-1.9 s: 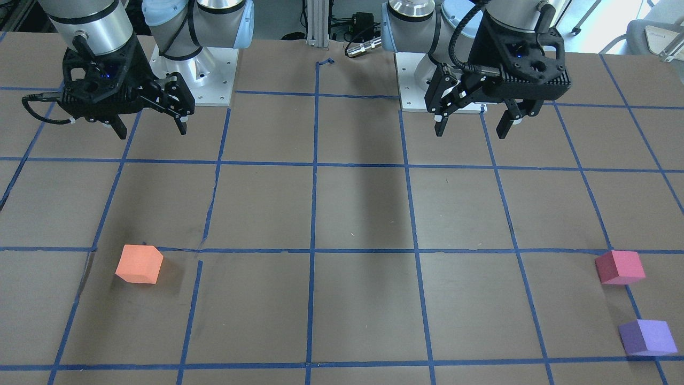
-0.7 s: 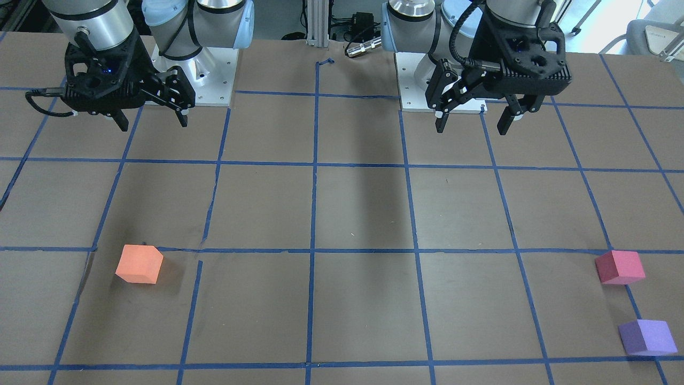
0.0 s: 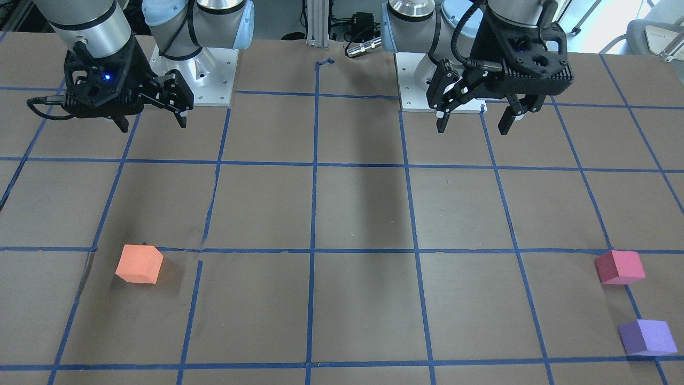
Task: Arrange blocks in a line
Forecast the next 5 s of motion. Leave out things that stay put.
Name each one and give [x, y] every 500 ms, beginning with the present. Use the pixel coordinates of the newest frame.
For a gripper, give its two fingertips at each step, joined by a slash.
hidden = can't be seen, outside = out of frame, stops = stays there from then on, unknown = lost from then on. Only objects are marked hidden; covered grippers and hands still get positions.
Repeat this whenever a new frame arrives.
orange block: [140, 264] [140, 264] [140, 264] [140, 264] [140, 264] [136, 263] [131, 260] [153, 261] [222, 270] [285, 278] [313, 279]
robot's right gripper: [182, 126]/[128, 129] [155, 152]/[100, 155] [143, 213]/[92, 215] [144, 258]/[97, 263] [151, 267]/[106, 271] [151, 266]/[109, 270] [145, 267]/[120, 269] [156, 260]/[129, 260] [229, 264]/[201, 262] [305, 279]/[279, 280] [332, 280]/[307, 280]

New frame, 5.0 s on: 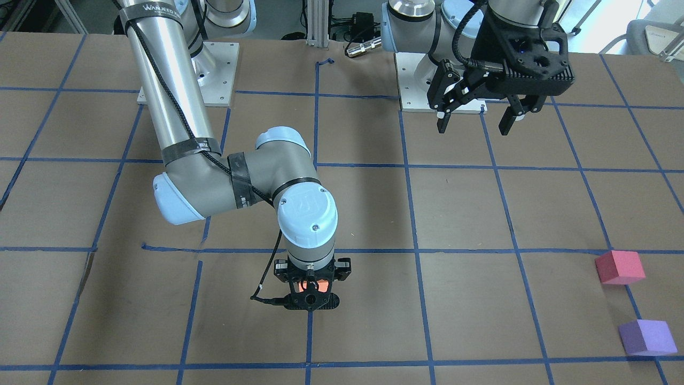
orange block: [312, 279] [329, 278] [335, 279] stops
robot's left gripper: [499, 132]/[443, 130] [499, 131]/[443, 130] [499, 131]/[443, 130] [495, 135]/[439, 133] [484, 143]/[430, 140] [472, 170]/[422, 170] [442, 234]/[396, 236] [403, 277]/[356, 276] [370, 290]/[326, 291] [359, 285]/[318, 287] [356, 280]/[316, 281]
robot's right gripper: [331, 280]/[307, 281] [341, 278]/[317, 278] [351, 282]/[315, 282] [350, 275]/[307, 274] [302, 250]/[253, 246] [243, 203]/[190, 197] [225, 167]/[174, 162] [224, 169]/[171, 165] [217, 153]/[163, 153] [206, 149]/[150, 150] [198, 142]/[143, 143]

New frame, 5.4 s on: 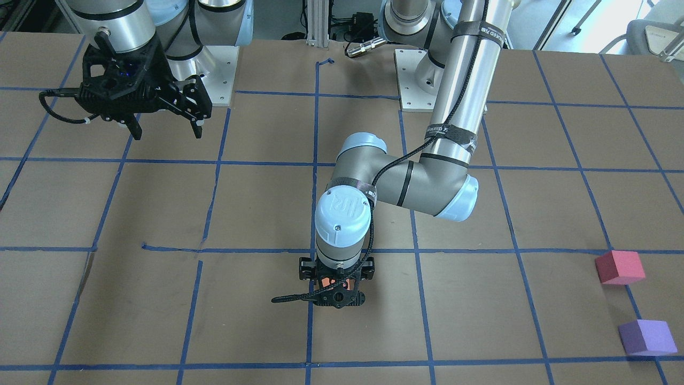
orange block: [336, 278] [378, 291] [421, 304] [505, 311] [589, 309] [613, 305] [638, 300] [652, 298] [648, 299] [641, 301] [633, 302]
robot's left gripper: [352, 280]/[319, 281] [348, 281]/[326, 282] [407, 301]/[384, 304] [510, 315]/[487, 316] [626, 307]/[603, 306] [668, 301]/[644, 301] [665, 299]/[642, 299] [662, 297]/[640, 298] [657, 301]/[635, 301] [649, 304]/[628, 304] [641, 306]/[620, 305]

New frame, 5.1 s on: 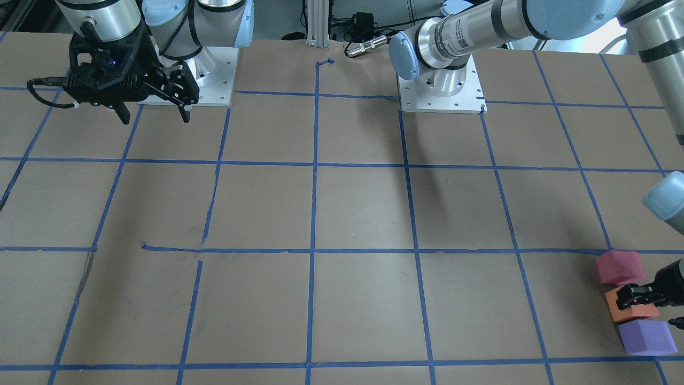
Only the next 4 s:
robot's left gripper: [641, 306]/[620, 305] [643, 306]/[622, 305] [642, 304]/[621, 304] [659, 301]/[620, 300] [683, 275]/[639, 274] outside/[641, 185] [654, 141]/[607, 139] [576, 149]/[526, 152] [517, 157]/[462, 158]

